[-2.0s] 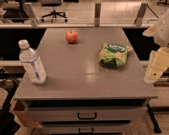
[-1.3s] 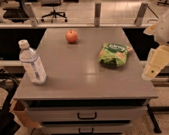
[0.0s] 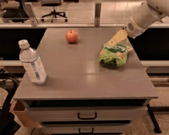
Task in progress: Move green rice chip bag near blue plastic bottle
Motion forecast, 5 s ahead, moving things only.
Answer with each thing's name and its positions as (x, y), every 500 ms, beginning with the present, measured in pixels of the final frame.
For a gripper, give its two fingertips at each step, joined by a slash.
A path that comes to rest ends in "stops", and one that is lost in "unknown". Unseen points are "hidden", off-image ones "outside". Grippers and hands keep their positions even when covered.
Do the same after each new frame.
robot gripper: (108, 47)/(133, 37) (108, 47)/(135, 39) (106, 48)/(135, 39) (107, 50)/(138, 40) (107, 50)/(138, 41) (106, 48)/(136, 41) (104, 48)/(135, 41) (101, 47)/(134, 45) (97, 47)/(132, 49) (97, 50)/(131, 54) (98, 54)/(129, 59)

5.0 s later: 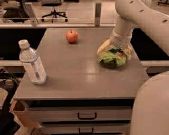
green rice chip bag: (114, 55) (114, 54) (114, 54) (115, 53) (116, 50) (117, 47) (117, 44) (112, 48) (96, 54) (82, 60) (78, 61)
robot gripper: (98, 54)/(129, 59) (100, 55)/(126, 59) (102, 55)/(123, 58) (104, 54)/(123, 57) (105, 51)/(123, 53) (106, 48)/(125, 50) (107, 46)/(126, 47) (103, 51)/(121, 51) (88, 60)/(106, 56) (75, 66)/(93, 60) (71, 68)/(89, 61)

